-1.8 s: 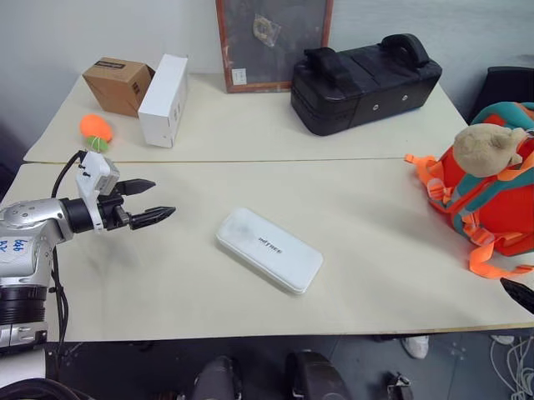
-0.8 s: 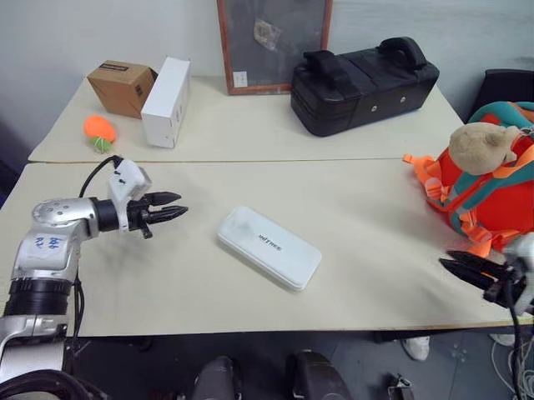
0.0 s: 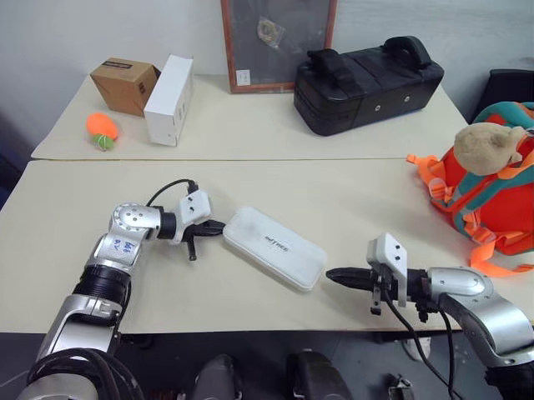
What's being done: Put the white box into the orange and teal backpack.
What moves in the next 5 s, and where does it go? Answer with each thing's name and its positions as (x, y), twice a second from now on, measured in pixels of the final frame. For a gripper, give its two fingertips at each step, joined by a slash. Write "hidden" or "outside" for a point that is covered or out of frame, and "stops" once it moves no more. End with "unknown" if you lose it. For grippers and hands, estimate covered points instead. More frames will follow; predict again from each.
flat white box with logo: (275, 248) (294, 256) (296, 257) (298, 258) (299, 258) (303, 257) (305, 256) (305, 256) (308, 252) (310, 248) (290, 212)
left gripper: (225, 225)/(227, 228) (235, 248)/(237, 251) (238, 250)/(240, 253) (241, 252)/(242, 255) (240, 239)/(242, 242) (245, 245)/(246, 247) (233, 242)/(234, 248) (241, 246)/(246, 244) (263, 247)/(269, 242) (284, 248)/(292, 239) (268, 217)/(274, 208)
right gripper: (328, 272)/(325, 274) (348, 252)/(346, 254) (353, 254)/(351, 256) (358, 256)/(355, 259) (360, 261)/(358, 264) (359, 255)/(358, 257) (368, 248)/(366, 251) (364, 254)/(362, 257) (362, 258)/(360, 261) (359, 262)/(358, 265) (383, 232)/(378, 240)

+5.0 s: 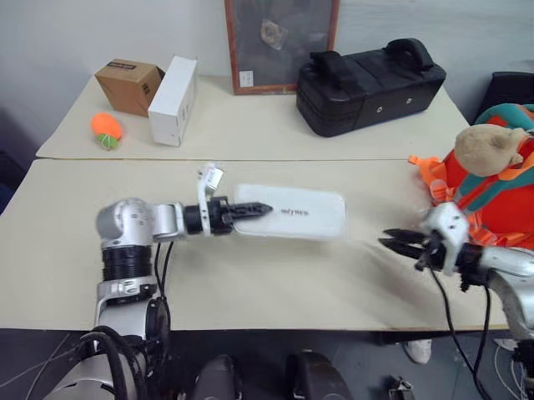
flat white box with logo: (290, 212) (256, 165) (243, 141) (234, 136) (233, 149) (238, 142) (281, 155) (324, 181) hidden hidden hidden
orange and teal backpack: (499, 183) (499, 183) (495, 172) (482, 160) (442, 174) (406, 204) (406, 211) (405, 210) (398, 204) (396, 197) (394, 192)
beige plush zipper charm: (486, 148) (480, 145) (468, 121) (446, 103) (414, 137) (405, 189) (419, 190) (417, 198) (407, 196) (397, 193) (394, 192)
left gripper: (268, 217)/(274, 208) (236, 178)/(240, 168) (224, 155)/(229, 145) (217, 149)/(222, 139) (214, 160)/(218, 152) (212, 154)/(217, 148) (252, 163)/(258, 162) (299, 181)/(306, 187) (339, 174)/(344, 189) (353, 149)/(358, 185) (371, 148)/(377, 196)
right gripper: (383, 232)/(378, 240) (465, 209)/(438, 212) (461, 168)/(430, 175) (415, 155)/(396, 163) (394, 207)/(383, 215) (400, 272)/(392, 283) (408, 282)/(402, 293) (400, 277)/(393, 287) (386, 267)/(380, 276) (374, 257)/(368, 265) (366, 250)/(359, 257)

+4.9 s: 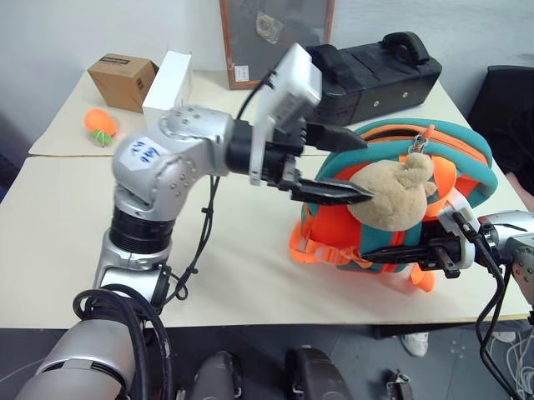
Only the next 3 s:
orange and teal backpack: (395, 193) (393, 191) (390, 189) (386, 190) (382, 195) (384, 194) (390, 196)
beige plush zipper charm: (392, 193) (401, 188) (377, 154) (304, 128) (258, 196) (273, 226) (279, 214)
left gripper: (368, 146)/(374, 197) (382, 158)/(389, 195) (360, 137)/(369, 162) (290, 114)/(296, 133) (248, 184)/(252, 203) (261, 215)/(269, 235) (232, 197)/(240, 228)
right gripper: (366, 251)/(360, 258) (364, 248)/(357, 254) (360, 247)/(353, 253) (357, 248)/(350, 254) (356, 248)/(349, 254) (357, 245)/(351, 251) (419, 227)/(405, 253)

